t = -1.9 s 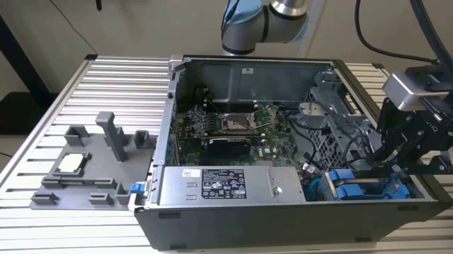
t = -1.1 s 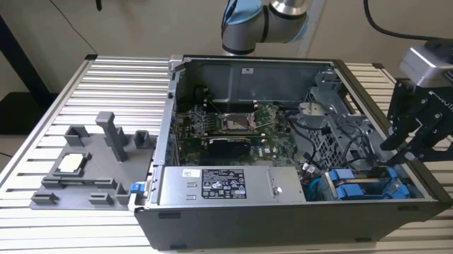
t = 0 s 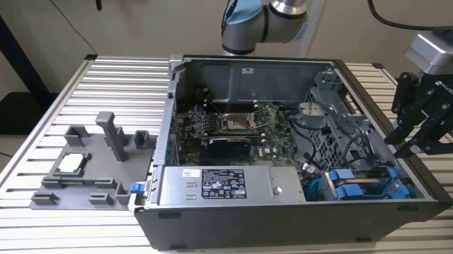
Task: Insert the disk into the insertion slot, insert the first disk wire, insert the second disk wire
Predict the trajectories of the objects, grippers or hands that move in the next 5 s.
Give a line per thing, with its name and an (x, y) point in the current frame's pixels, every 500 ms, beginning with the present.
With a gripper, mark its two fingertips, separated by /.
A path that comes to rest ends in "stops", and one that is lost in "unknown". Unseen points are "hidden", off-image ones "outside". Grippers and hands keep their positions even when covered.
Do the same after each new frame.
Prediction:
gripper: (392, 141)/(402, 154) (387, 134)/(396, 146) (381, 126)/(389, 137) (375, 122)/(382, 132) (363, 121)/(370, 131) (351, 120)/(358, 131) (344, 120)/(351, 131) (343, 120)/(350, 131) (337, 120)/(343, 130) (331, 119)/(338, 129) (326, 120)/(332, 129)

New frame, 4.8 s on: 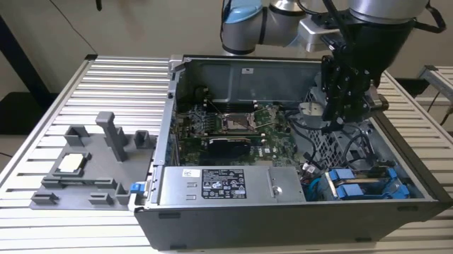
gripper: (328, 119)/(335, 129) (322, 121)/(328, 131) (323, 123)/(329, 132) (321, 125)/(328, 134) (321, 125)/(328, 134) (322, 126)/(327, 134) (323, 127)/(326, 133) (324, 129)/(325, 131) (324, 129)/(325, 131) (324, 129)/(326, 132) (328, 133)/(330, 135)

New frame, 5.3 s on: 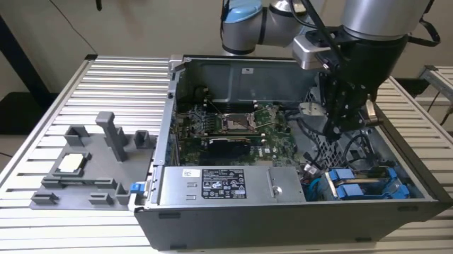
black disk cable with connector: (316, 132) (320, 136) (324, 140) (329, 144) (333, 148) (338, 153) (342, 158) (346, 162) stops
gripper: (331, 135)/(333, 138) (336, 139)/(337, 142) (341, 143)/(343, 146) (346, 147)/(348, 150) (352, 151)/(355, 154) (359, 156)/(361, 159) (365, 161)/(368, 164) (370, 165)/(373, 169) (368, 160)/(370, 164) (366, 157)/(368, 161) (368, 161)/(371, 164)

